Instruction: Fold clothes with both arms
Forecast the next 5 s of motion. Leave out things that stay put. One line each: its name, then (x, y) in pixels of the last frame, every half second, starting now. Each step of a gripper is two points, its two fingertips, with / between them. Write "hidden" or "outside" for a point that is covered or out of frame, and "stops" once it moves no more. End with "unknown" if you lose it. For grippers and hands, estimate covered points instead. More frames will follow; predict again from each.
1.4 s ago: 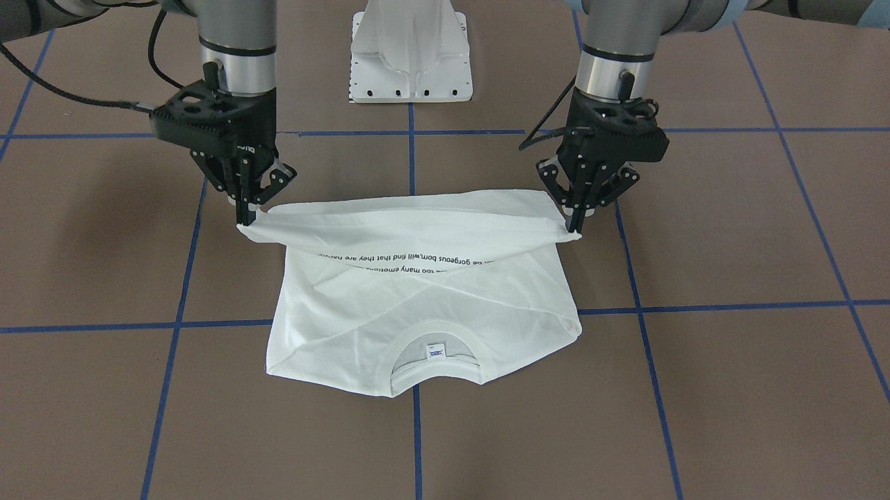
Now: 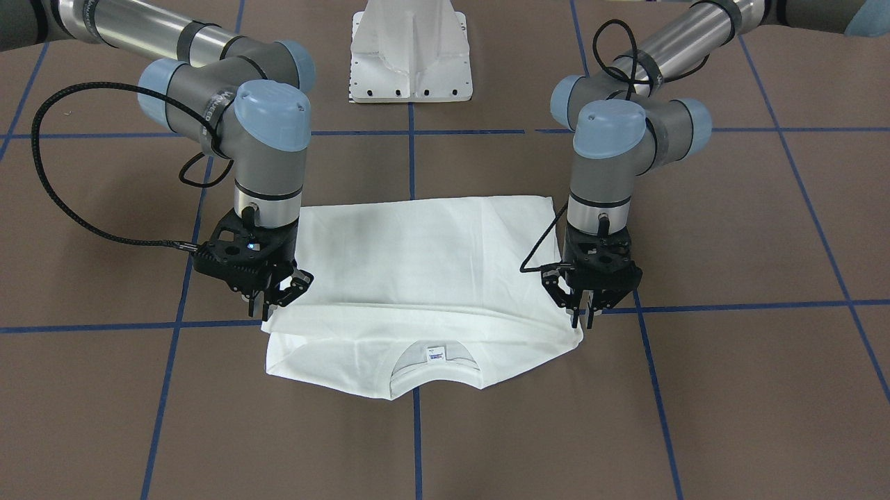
white T-shirt: (421, 294) (421, 294) (421, 294) (421, 294) (428, 290) (478, 301) (536, 316) (542, 330) (548, 343) (553, 357) (553, 357)
robot's left gripper: (584, 325)/(578, 324) (600, 277)/(550, 268) (575, 228)/(531, 218) (551, 214)/(521, 207) (542, 209)/(540, 209) (611, 227)/(610, 226) (693, 341)/(690, 340) (684, 445)/(682, 445) (693, 429)/(655, 419) (713, 408)/(649, 390) (717, 399)/(654, 381)
robot's right gripper: (264, 316)/(259, 315) (278, 314)/(226, 302) (281, 308)/(220, 296) (281, 306)/(221, 294) (281, 303)/(220, 290) (289, 296)/(229, 284) (305, 282)/(247, 272) (324, 268)/(266, 258) (368, 271)/(316, 255) (433, 320)/(388, 298) (441, 340)/(402, 322)

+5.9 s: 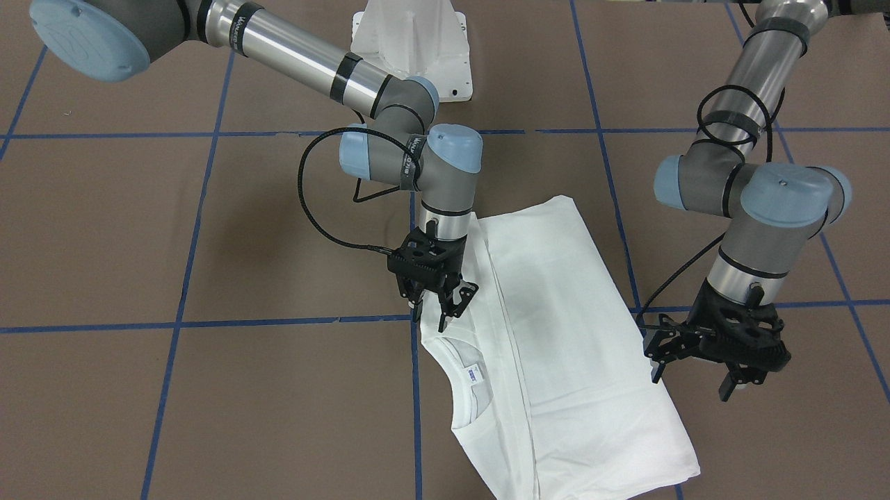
white T-shirt: (553, 357) (553, 357) (507, 341) (442, 318) stops
robot's left gripper: (719, 397)/(656, 380) (719, 397)/(656, 380) (718, 396)/(655, 379) (715, 395)/(652, 377) (713, 394)/(649, 376) (715, 384)/(652, 366) (716, 377)/(654, 358) stops
robot's right gripper: (444, 330)/(415, 319) (434, 324)/(433, 324) (395, 285)/(393, 285) (339, 241)/(334, 239) (368, 244)/(332, 235) (435, 271)/(387, 256) (437, 267)/(391, 252) (429, 256)/(384, 241) (416, 252)/(372, 237) (389, 241)/(345, 227) (326, 224)/(281, 210)

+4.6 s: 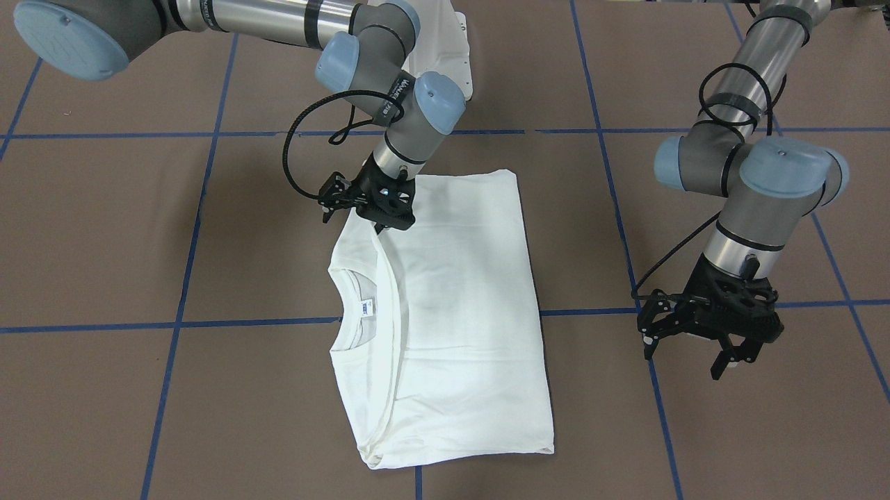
robot's left gripper: (711, 375)/(649, 357) (710, 375)/(648, 357) (682, 352)/(624, 332) (599, 256)/(551, 235) (551, 191)/(510, 178) (523, 180)/(487, 175) (516, 186)/(484, 183) (519, 187)/(488, 184) (512, 188)/(495, 187) (501, 186)/(499, 185) (499, 185)/(497, 184)
robot's right gripper: (371, 234)/(327, 221) (313, 220)/(267, 206) (322, 202)/(269, 195) (330, 176)/(277, 177) (317, 176)/(269, 177) (317, 176)/(269, 177) (318, 175)/(270, 177) (318, 176)/(270, 177) (317, 177)/(270, 178) (321, 177)/(276, 175) (358, 174)/(322, 161)

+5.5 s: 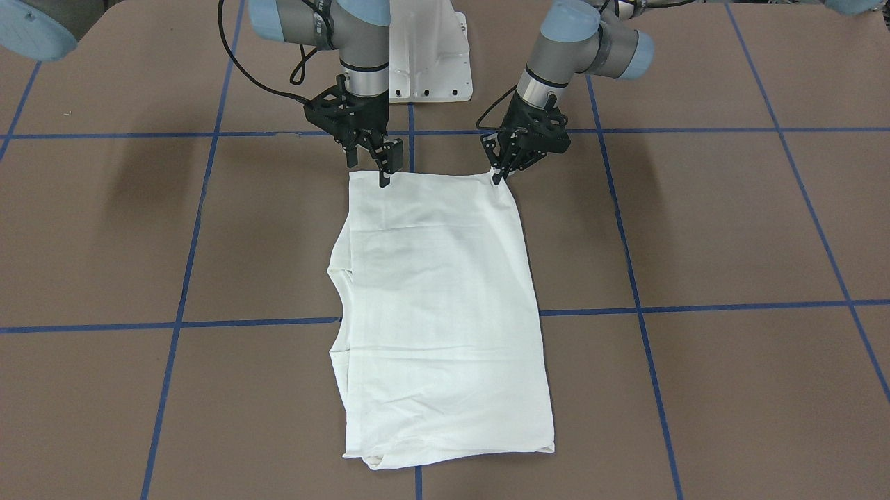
white T-shirt: (441, 319) (441, 319) (441, 319) (441, 319) (441, 319) (441, 318) (435, 300) (421, 256) (407, 220) (407, 245) (407, 270)
robot's left gripper: (498, 184)/(496, 184) (497, 184)/(495, 183) (497, 184)/(495, 183) (497, 184)/(495, 183) (497, 184)/(495, 183) (494, 179)/(492, 179) (489, 161)/(487, 161) (484, 121)/(482, 120) (476, 88)/(473, 87) (478, 140)/(476, 140) (489, 225)/(487, 225)
robot's right gripper: (384, 186)/(354, 168) (386, 189)/(359, 170) (386, 193)/(360, 174) (386, 198)/(360, 178) (385, 199)/(369, 187) (381, 199)/(378, 197) (375, 197)/(372, 195) (349, 119)/(346, 116) (348, 106)/(345, 104) (353, 150)/(349, 148) (350, 223)/(346, 220)

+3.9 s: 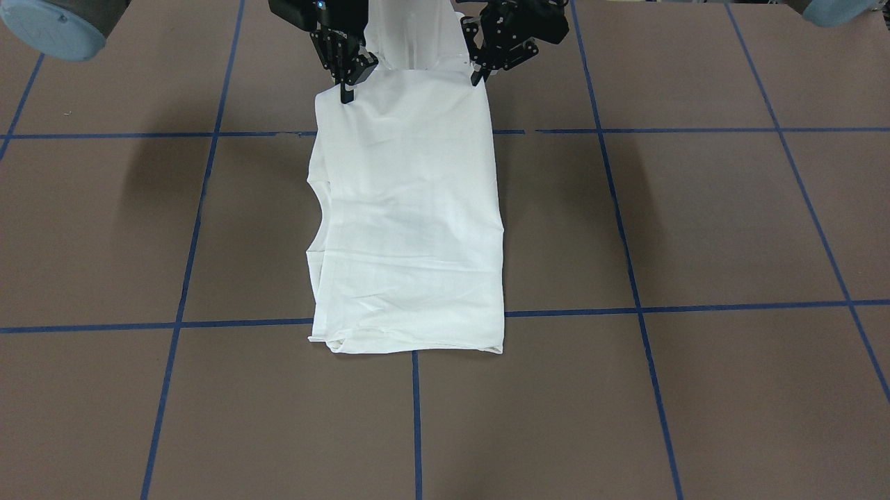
white T-shirt: (407, 217) (407, 242) (407, 267) (407, 284) (407, 290) (407, 297) (407, 297) (407, 297) (399, 307) (390, 318) (385, 324)
robot's left gripper: (477, 86)/(475, 86) (476, 131)/(474, 130) (489, 215)/(487, 215) (493, 277)/(490, 277) (497, 316)/(494, 316) (509, 317)/(488, 315) (551, 306)/(497, 293) (555, 304)/(501, 290) (562, 296)/(508, 282) (555, 297)/(502, 285) (523, 331)/(470, 325)
robot's right gripper: (347, 103)/(344, 101) (353, 143)/(349, 141) (350, 213)/(346, 211) (362, 279)/(358, 276) (354, 298)/(350, 294) (368, 309)/(340, 290) (398, 287)/(355, 263) (389, 312)/(346, 289) (344, 364)/(297, 339) (335, 379)/(282, 356) (327, 366)/(270, 347)

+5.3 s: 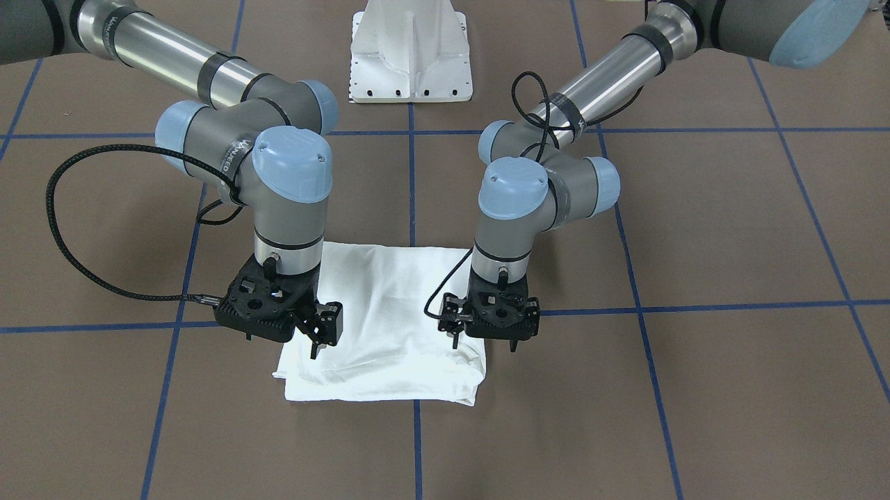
robot's left gripper: (511, 348)/(458, 344) (519, 365)/(467, 365) (552, 393)/(499, 399) (564, 370)/(507, 367) (653, 276)/(592, 260) (858, 230)/(785, 209) outside outside outside outside outside
robot's right gripper: (314, 354)/(256, 337) (308, 351)/(250, 334) (306, 350)/(249, 333) (290, 341)/(230, 328) (159, 318)/(90, 316) outside outside outside stops

